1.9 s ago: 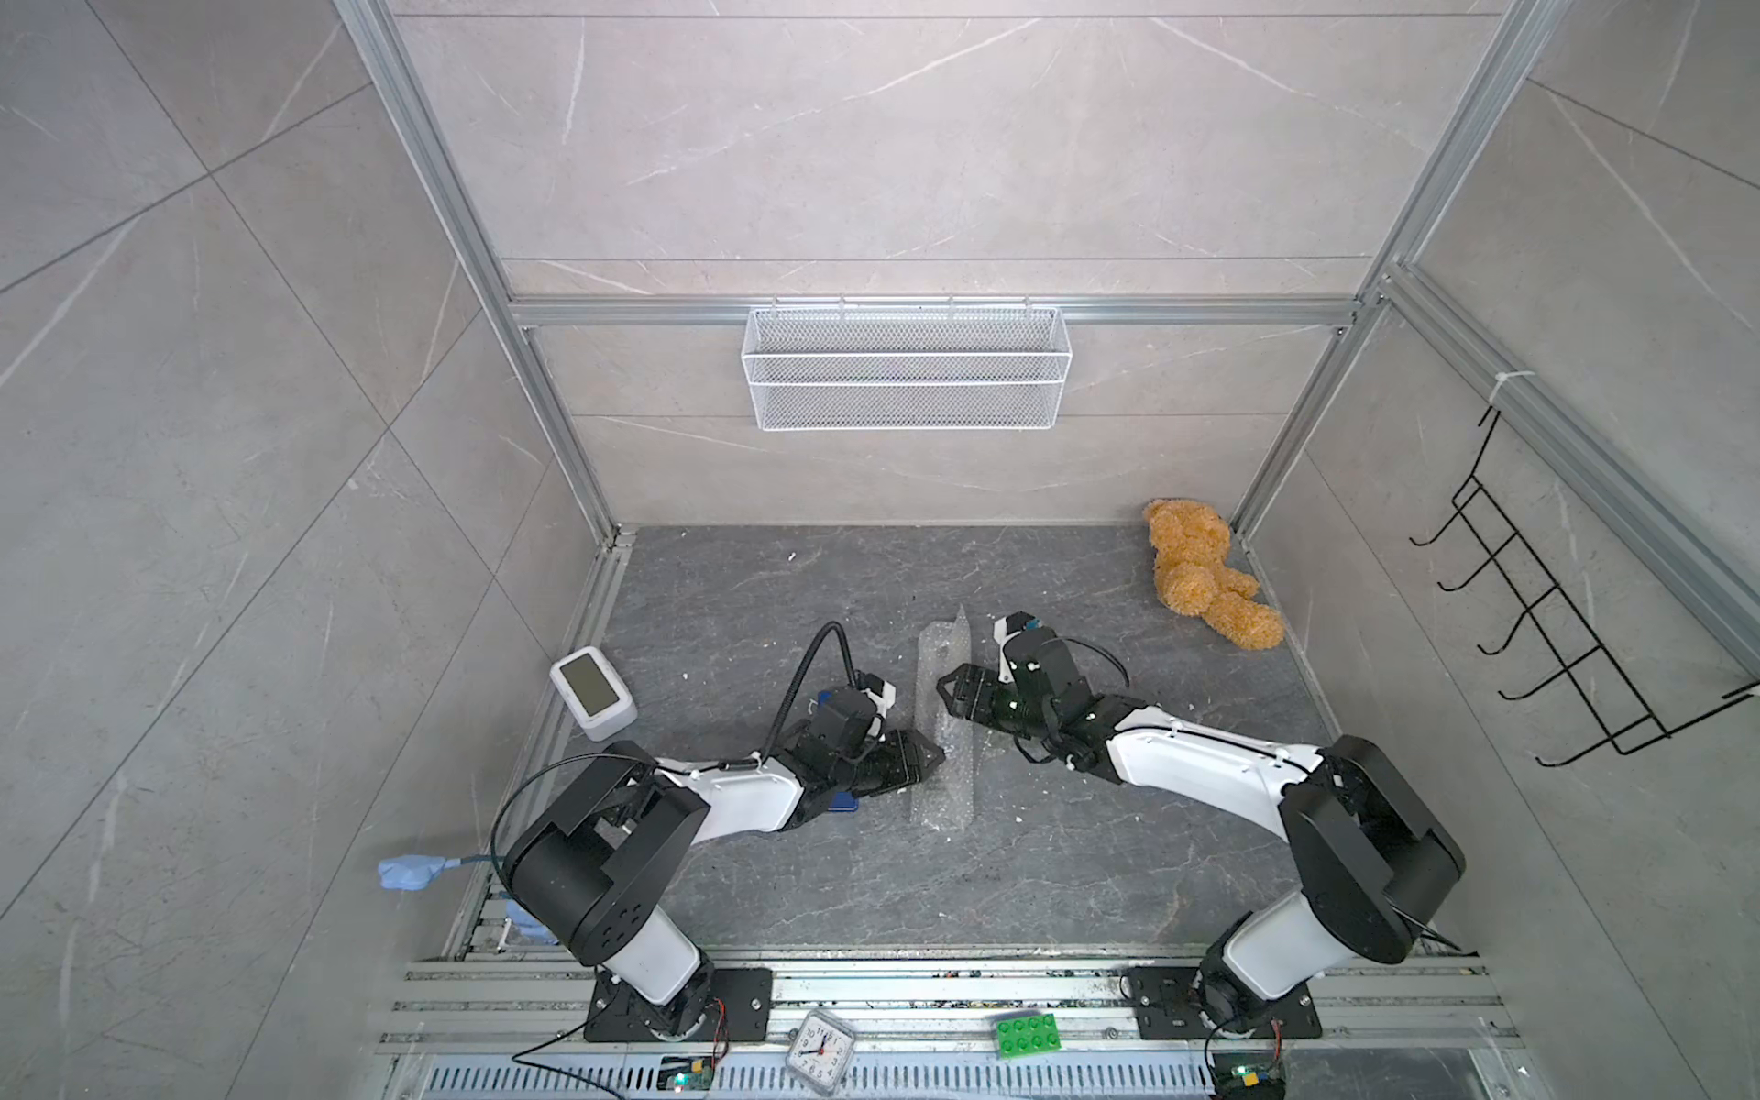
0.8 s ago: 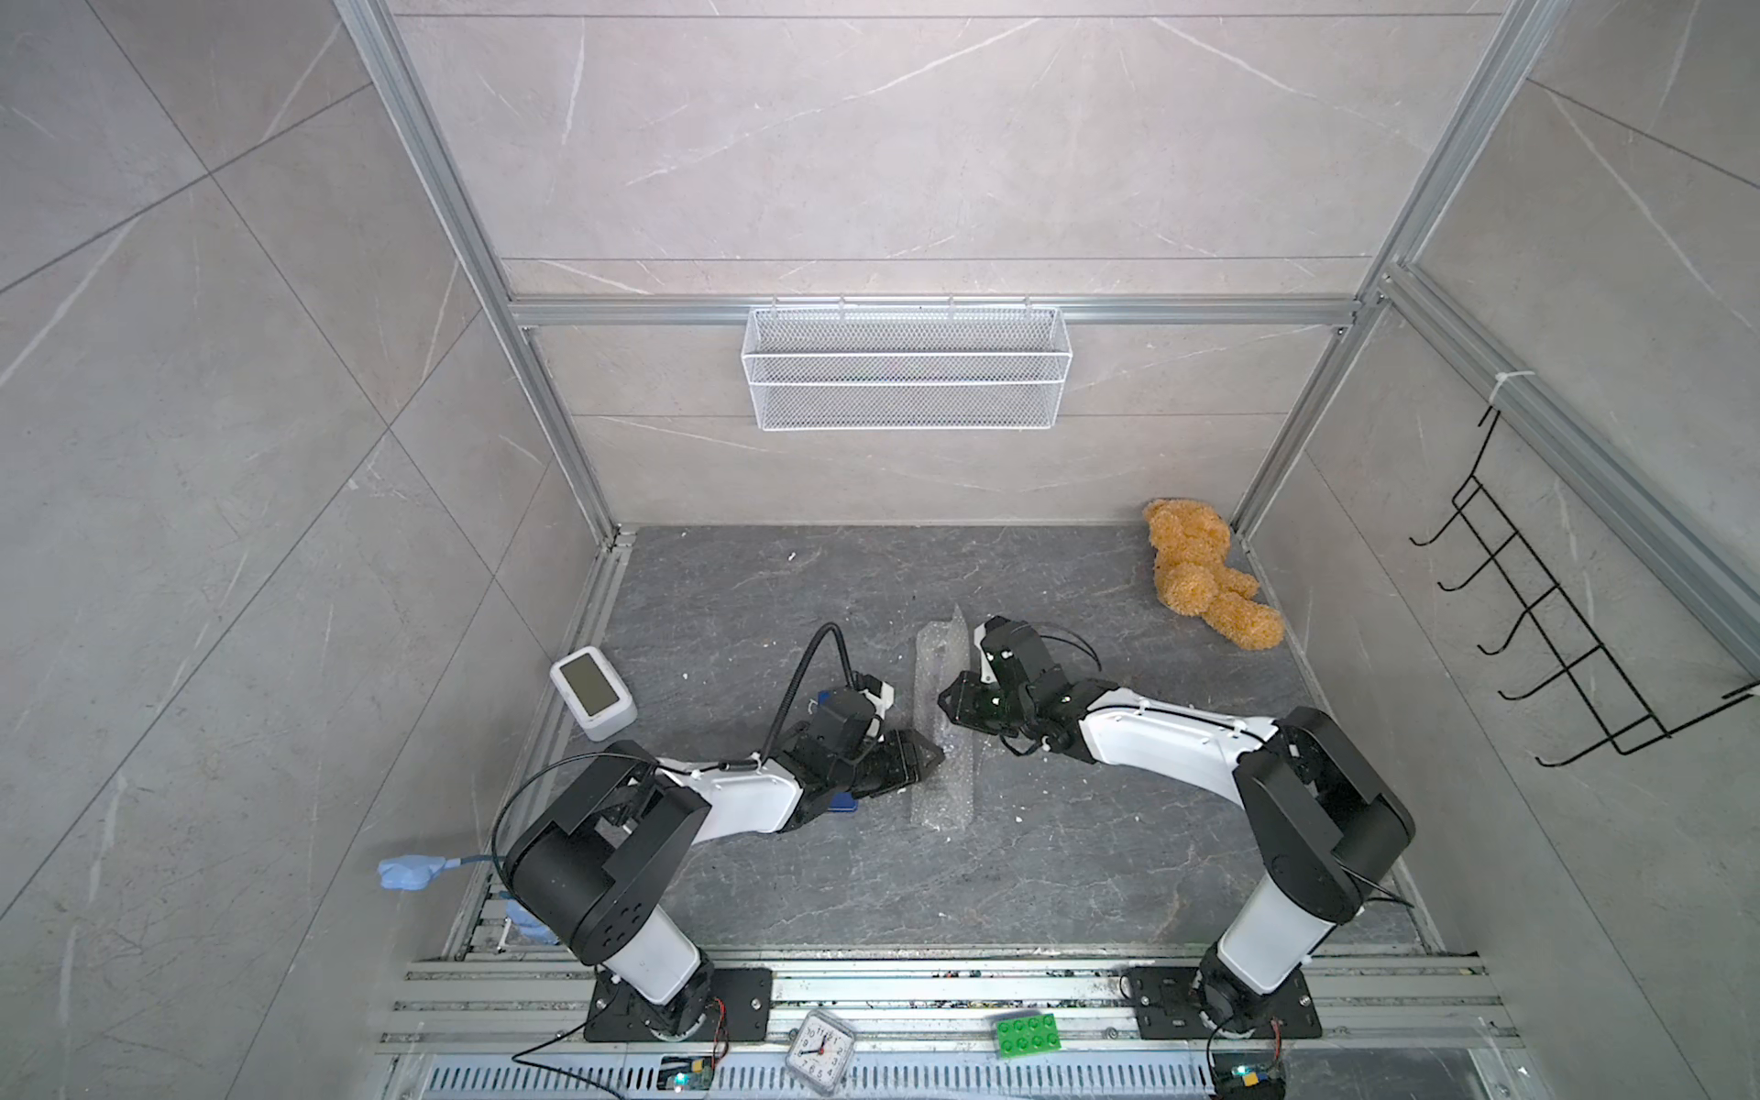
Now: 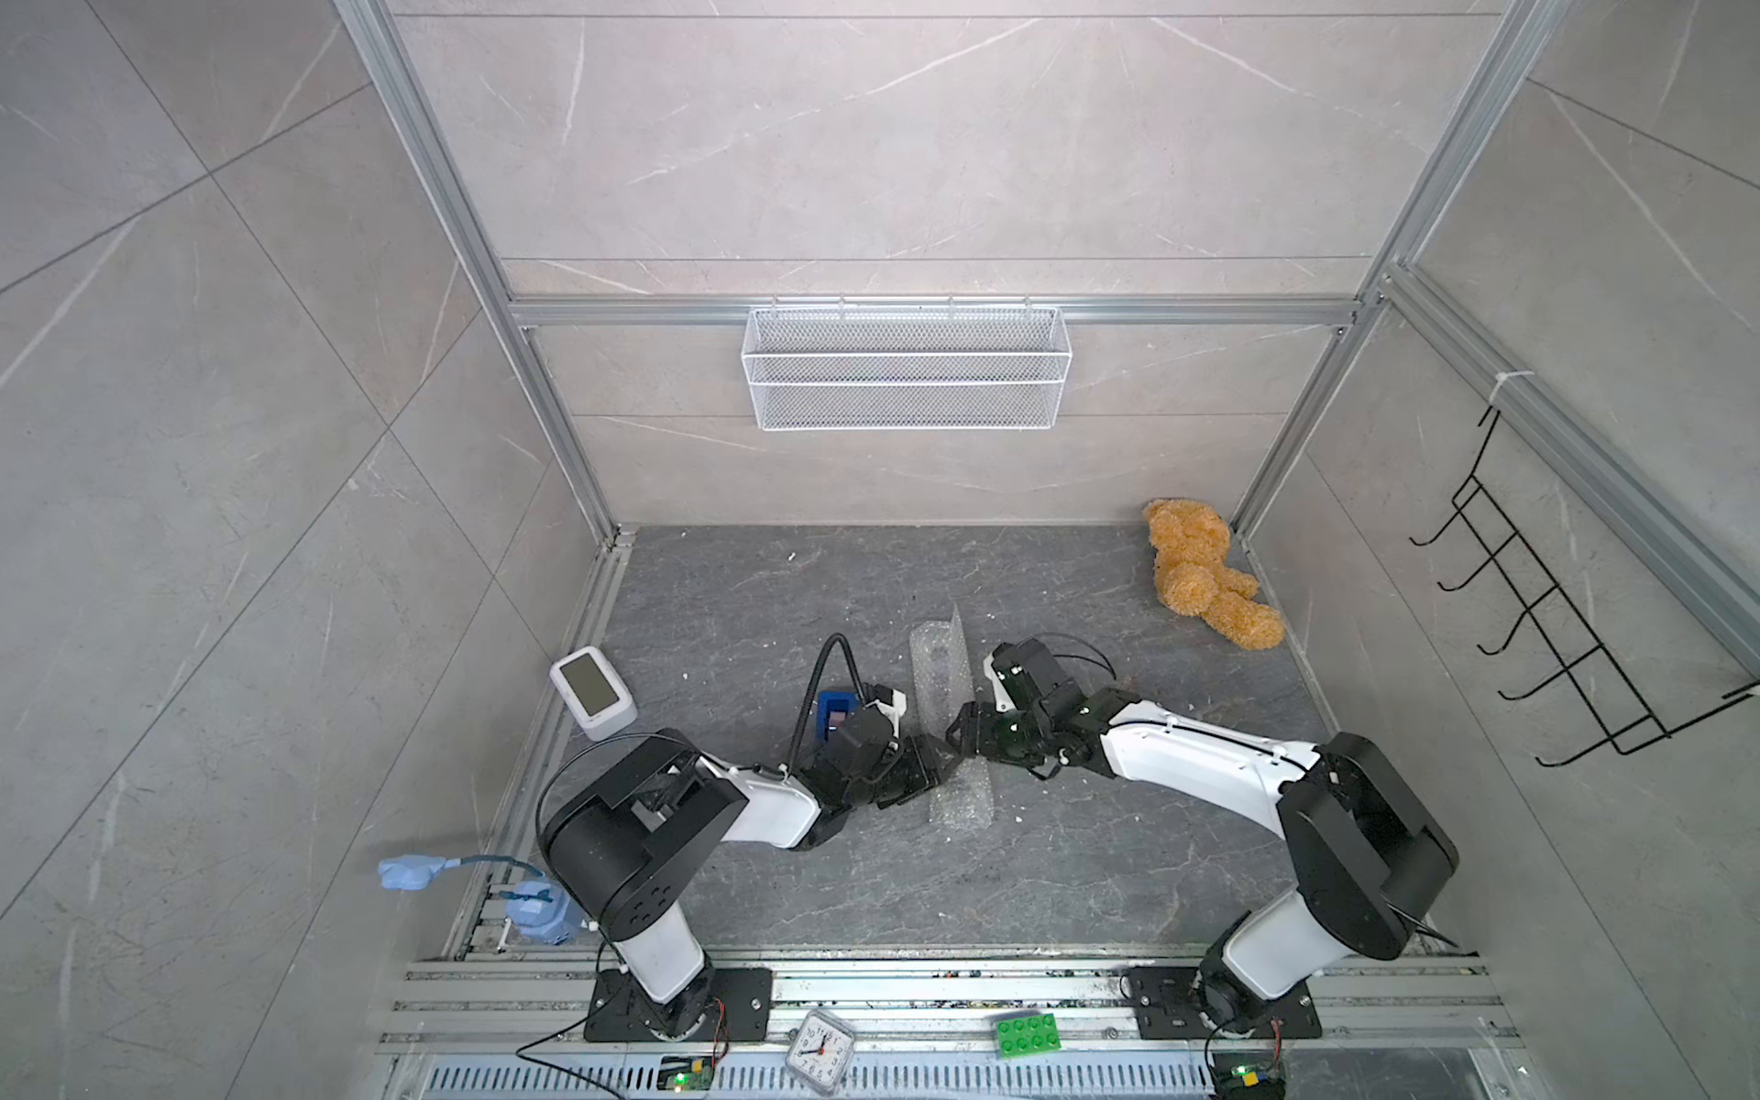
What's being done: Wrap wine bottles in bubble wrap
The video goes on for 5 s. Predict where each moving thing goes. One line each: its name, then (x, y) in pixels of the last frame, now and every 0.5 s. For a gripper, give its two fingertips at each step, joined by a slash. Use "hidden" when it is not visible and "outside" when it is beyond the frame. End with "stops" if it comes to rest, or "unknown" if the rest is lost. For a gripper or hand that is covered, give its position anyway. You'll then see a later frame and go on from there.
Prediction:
robot's left gripper: (939, 769)/(962, 757) (929, 771)/(959, 760) (895, 766)/(936, 764) (875, 722)/(899, 724) (894, 718)/(917, 723) (904, 702)/(929, 709) (910, 710)/(912, 711) (906, 714)/(907, 715) (897, 716)/(899, 717) (888, 721)/(890, 722) (884, 730)/(886, 730)
robot's right gripper: (947, 738)/(984, 744) (939, 734)/(968, 737) (936, 735)/(959, 734) stops

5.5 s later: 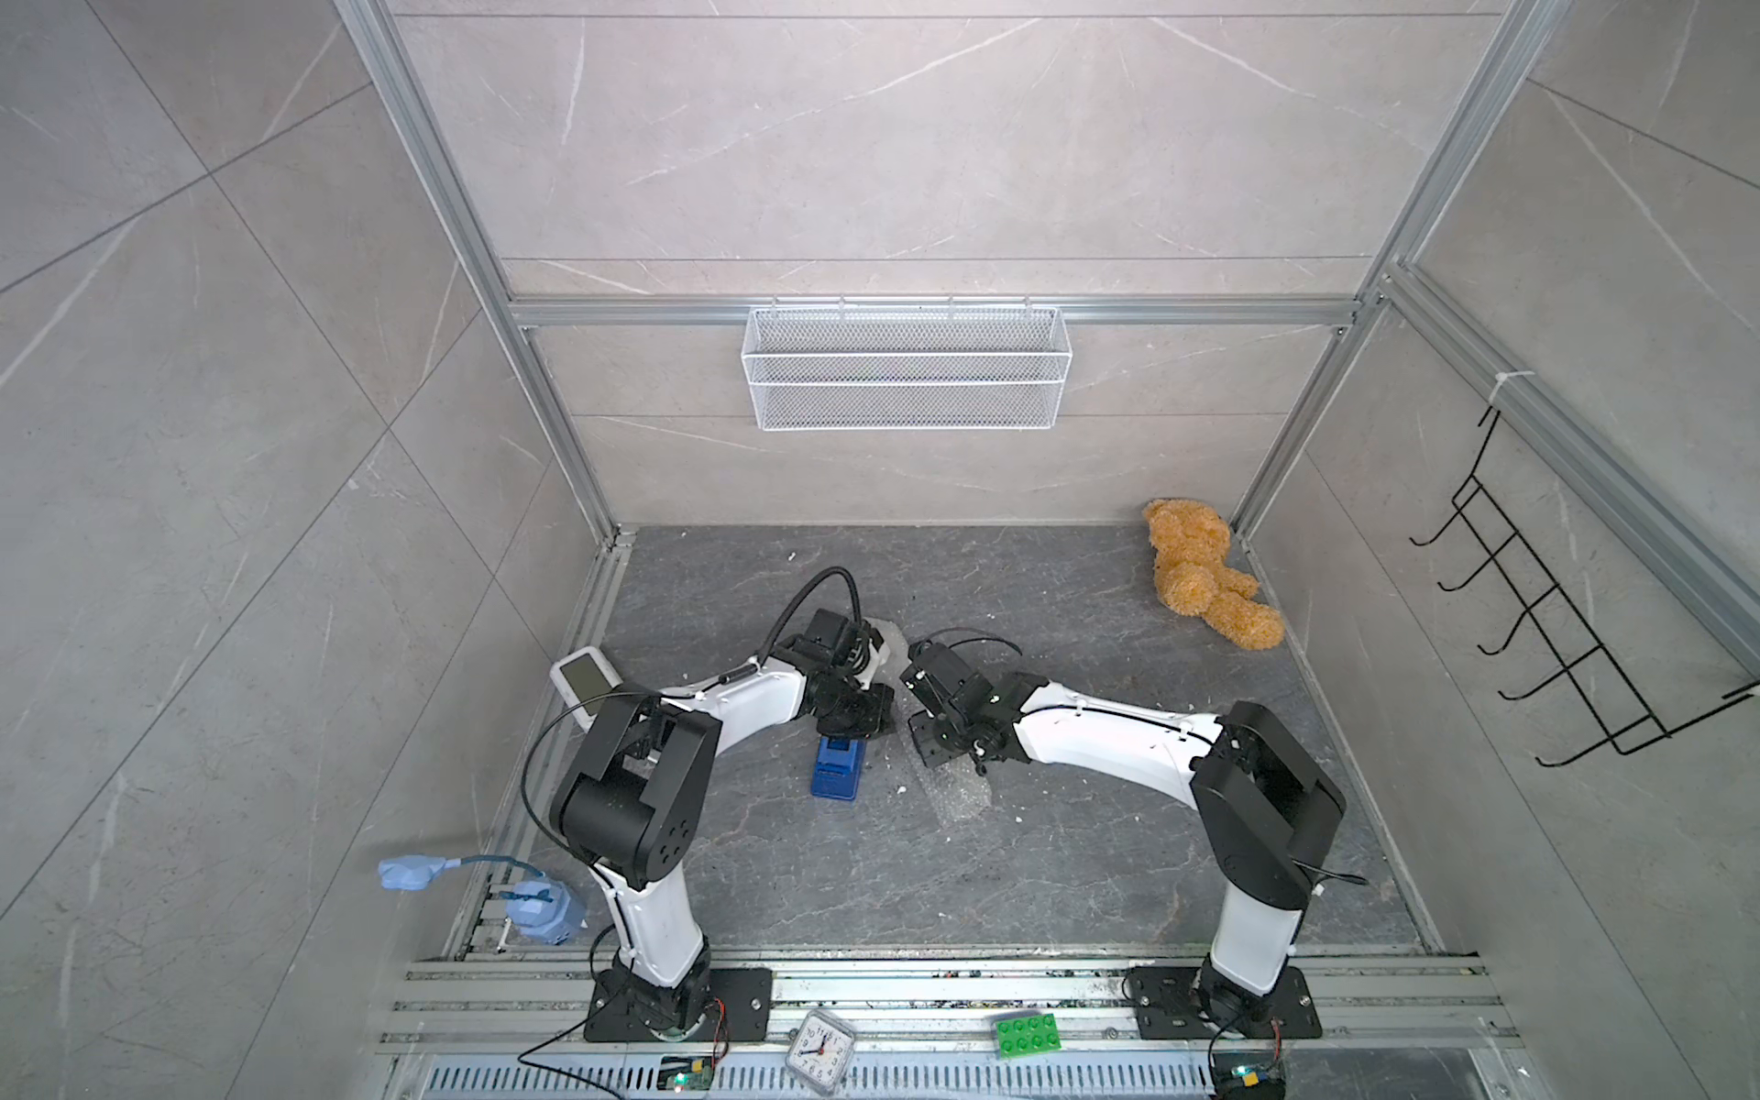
robot's left gripper: (891, 729)/(892, 729) (896, 725)/(901, 725) (882, 723)/(904, 724) (862, 714)/(885, 715) (872, 700)/(905, 697) (902, 703)/(927, 698) (920, 696)/(942, 692) (910, 658)/(933, 655) (824, 607)/(864, 612) (684, 704)/(752, 693) (671, 720)/(739, 710)
robot's right gripper: (925, 736)/(946, 727) (924, 736)/(945, 727) (923, 739)/(954, 727) (924, 750)/(969, 734) (957, 729)/(1002, 719) (941, 770)/(986, 760) (938, 770)/(984, 763) (959, 722)/(1010, 713) (1068, 682)/(1145, 682) (1109, 705)/(1184, 704) (1114, 684)/(1189, 690)

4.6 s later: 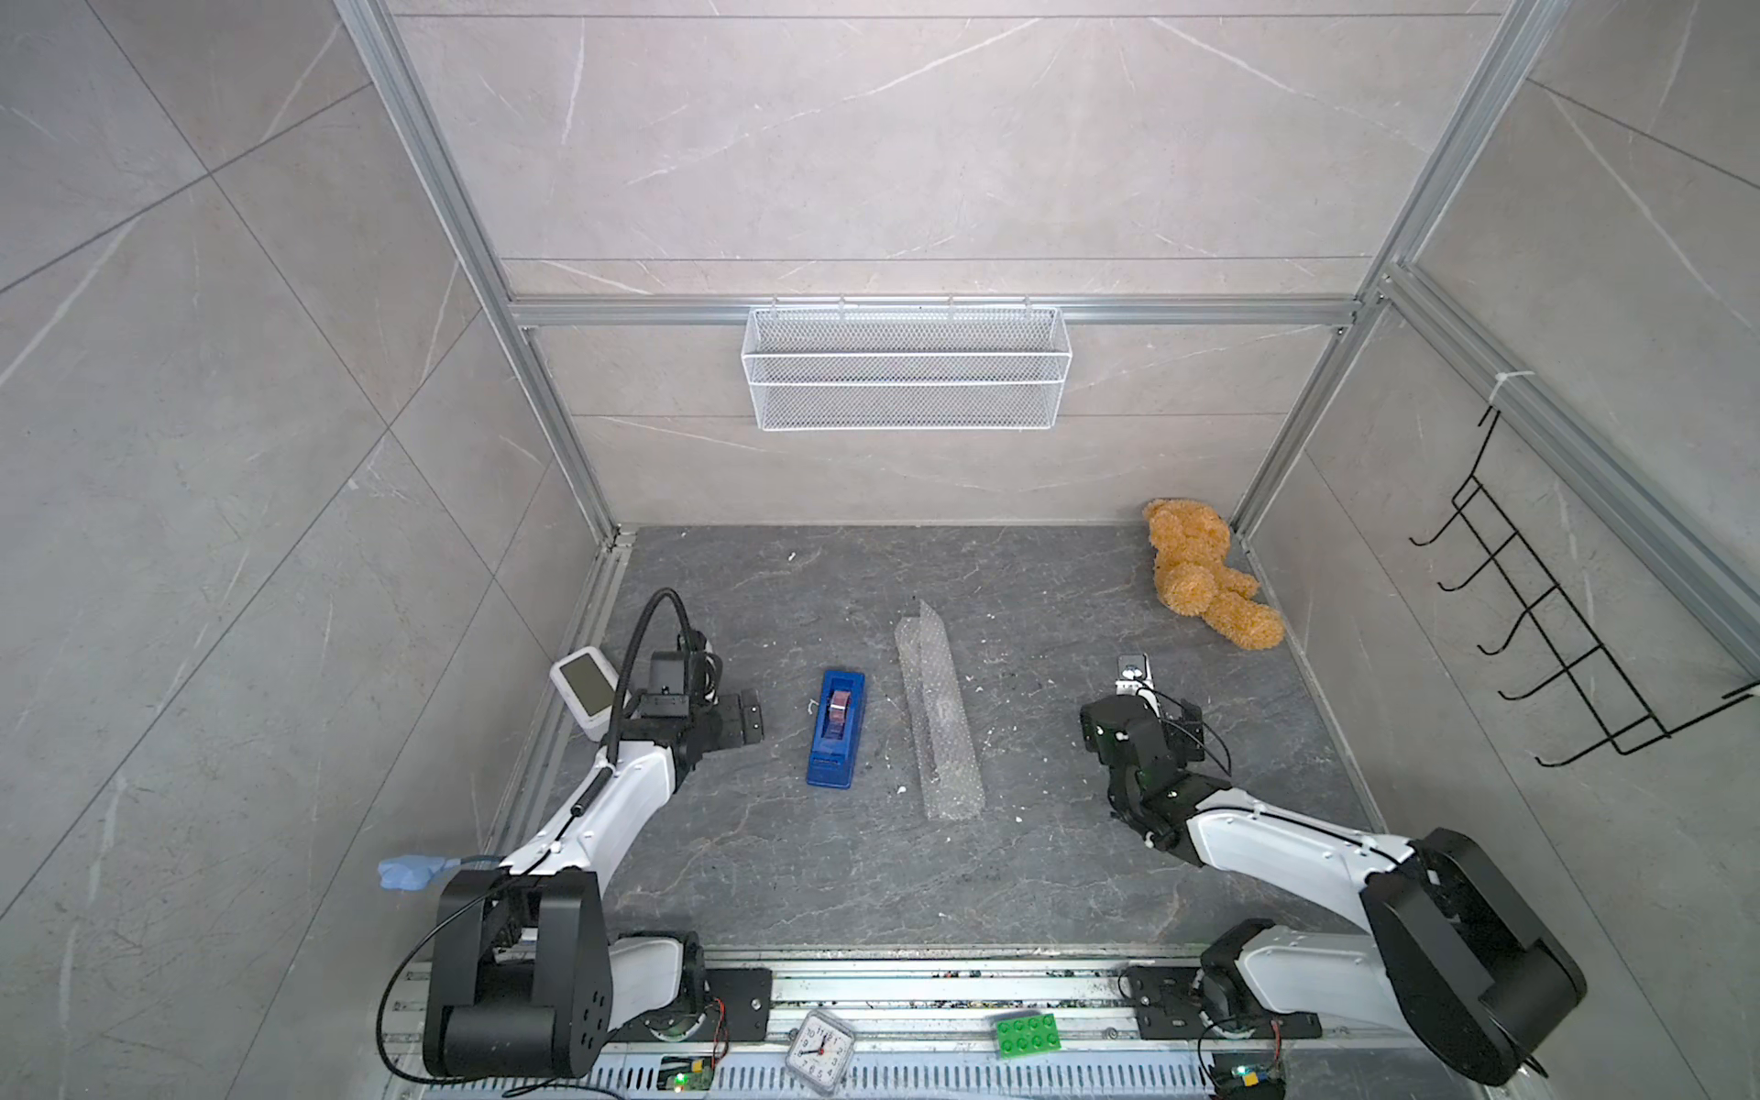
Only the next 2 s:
robot's right gripper: (1107, 702)/(1181, 703) (1118, 685)/(1193, 692) (1129, 679)/(1201, 687) stops

